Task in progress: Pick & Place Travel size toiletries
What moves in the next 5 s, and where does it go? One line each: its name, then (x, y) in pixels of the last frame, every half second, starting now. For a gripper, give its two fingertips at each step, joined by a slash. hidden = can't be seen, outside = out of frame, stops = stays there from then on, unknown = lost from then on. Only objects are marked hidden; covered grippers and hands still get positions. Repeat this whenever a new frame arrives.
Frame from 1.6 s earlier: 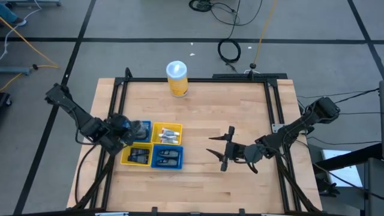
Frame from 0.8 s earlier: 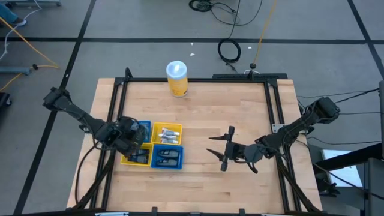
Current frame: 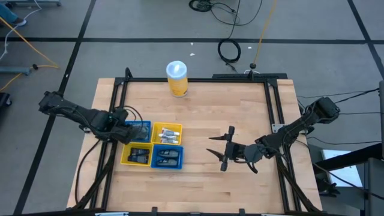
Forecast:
robot's left gripper: (122, 124)/(129, 128) (134, 128)/(134, 128) (134, 126)/(134, 126) (134, 126)/(134, 127) (143, 122)/(143, 122) (167, 130)/(167, 131) (171, 130)/(171, 130) (172, 133)/(172, 133) stops
robot's right gripper: (207, 148)/(209, 138) (207, 148)/(209, 138) (206, 147)/(209, 138) (206, 147)/(209, 138) (208, 146)/(210, 137) (219, 149)/(219, 145) (233, 135)/(233, 135) (240, 136)/(240, 136) (241, 139)/(241, 139) (239, 133)/(239, 133) (240, 135)/(240, 135)

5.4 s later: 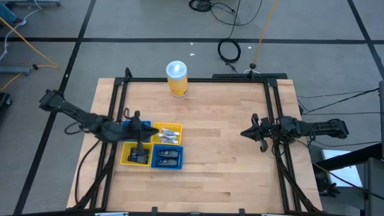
robot's left gripper: (161, 131)/(161, 131) (153, 136)/(153, 136) (147, 138)/(147, 138) (149, 138)/(149, 139) (149, 135)/(149, 136) (150, 130)/(150, 130) stops

